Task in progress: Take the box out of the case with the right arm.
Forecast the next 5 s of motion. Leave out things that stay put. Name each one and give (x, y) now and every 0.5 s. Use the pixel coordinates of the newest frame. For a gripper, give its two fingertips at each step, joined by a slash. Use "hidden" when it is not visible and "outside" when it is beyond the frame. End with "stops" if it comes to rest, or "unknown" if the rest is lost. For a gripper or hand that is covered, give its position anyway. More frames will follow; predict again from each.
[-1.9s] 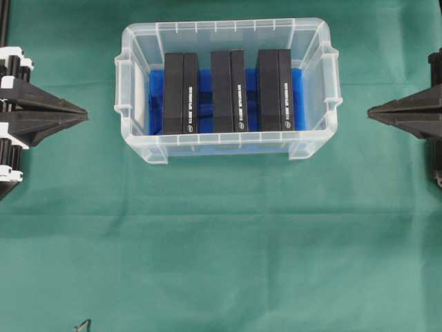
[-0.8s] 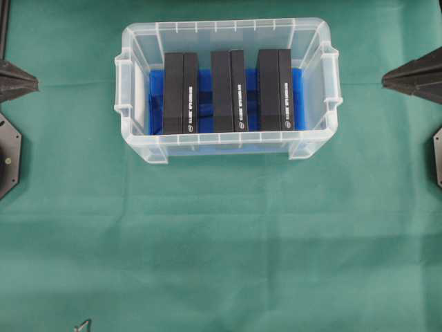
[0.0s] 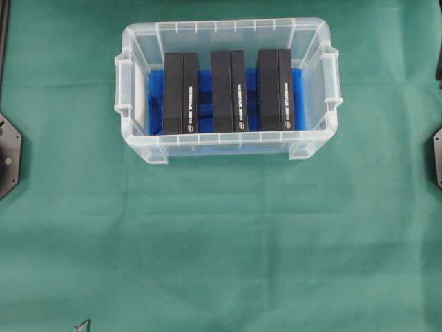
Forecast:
robot's right gripper: outside outside outside outside outside (428, 65)/outside (414, 61)/outside (414, 62)/outside (410, 62)/outside (347, 56)/(401, 58) (256, 59)/(310, 56)

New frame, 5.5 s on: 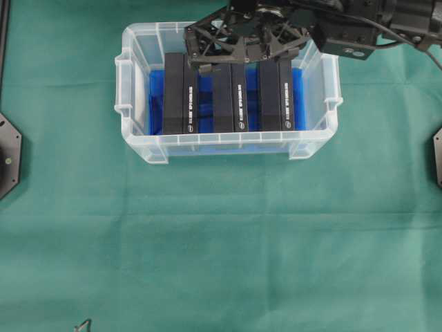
robot's right gripper: (210, 62)/(263, 59) (206, 63)/(259, 60) (202, 64)/(255, 60) (202, 65)/(255, 62) (202, 65)/(255, 62) (202, 70)/(254, 66) (204, 82)/(252, 77) (203, 91)/(249, 86) (203, 97)/(248, 94) (212, 100)/(245, 99) (212, 100)/(245, 99)

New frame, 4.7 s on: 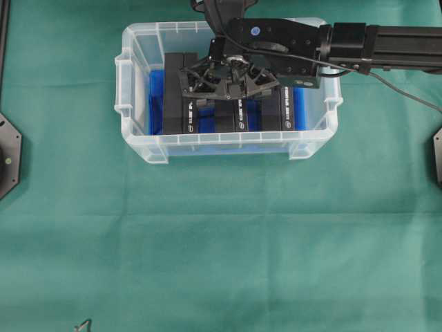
black camera box: (230, 93) (233, 92) (231, 80) (235, 57) (239, 47) (240, 47) (240, 48) (240, 48) (240, 48) (240, 51) (238, 107)
robot's right gripper: (212, 100)/(245, 99) (216, 97)/(250, 96) (212, 76)/(250, 75) (211, 47)/(254, 48) (218, 39)/(262, 40) (218, 41)/(262, 41) (218, 41)/(262, 41) (218, 41)/(262, 41) (218, 41)/(262, 41) (218, 42)/(263, 43) (213, 99)/(258, 98)

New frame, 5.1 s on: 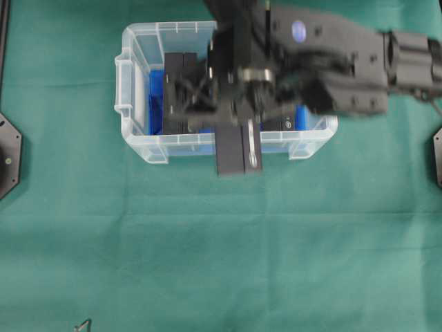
black camera box: (238, 116) (243, 188) (244, 217) (240, 225) (240, 229) (240, 233) (238, 231) stops
robot's right gripper: (214, 112)/(260, 112) (221, 193)/(268, 194) (221, 203)/(268, 203) (220, 216)/(261, 216) (222, 230)/(258, 231) (222, 231)/(256, 232) (214, 228)/(262, 230) (216, 216)/(266, 218) (212, 205)/(265, 204) (292, 204)/(347, 206) (389, 195)/(441, 197)

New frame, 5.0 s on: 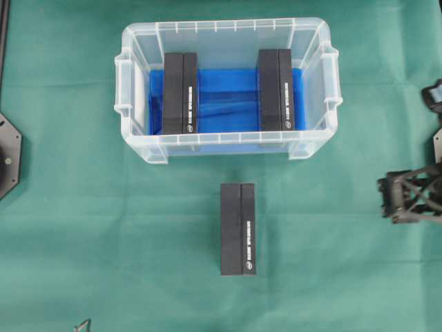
robot's right gripper: (389, 195)/(441, 197) (388, 162)/(438, 163) (382, 89)/(431, 90) (385, 78)/(434, 80) (383, 78)/(431, 80) (308, 70)/(355, 72) (200, 76)/(247, 74) (155, 87)/(207, 85) (151, 87)/(201, 86) stops

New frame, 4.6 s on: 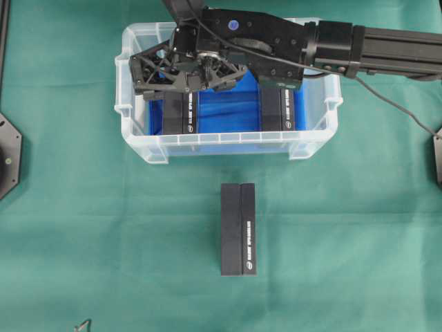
black camera box: (181, 95) (181, 95) (181, 95) (181, 95) (181, 95) (181, 95) (183, 95) (185, 95) (186, 93) (183, 87) (182, 74)
robot's right gripper: (151, 83)/(202, 83) (151, 83)/(202, 83) (151, 83)/(202, 83) (151, 82)/(202, 82) (153, 83)/(203, 83) (154, 91)/(201, 91) (155, 94)/(201, 94) (164, 95)/(200, 97) (169, 92)/(204, 94) (159, 68)/(199, 72) (156, 47)/(200, 53)

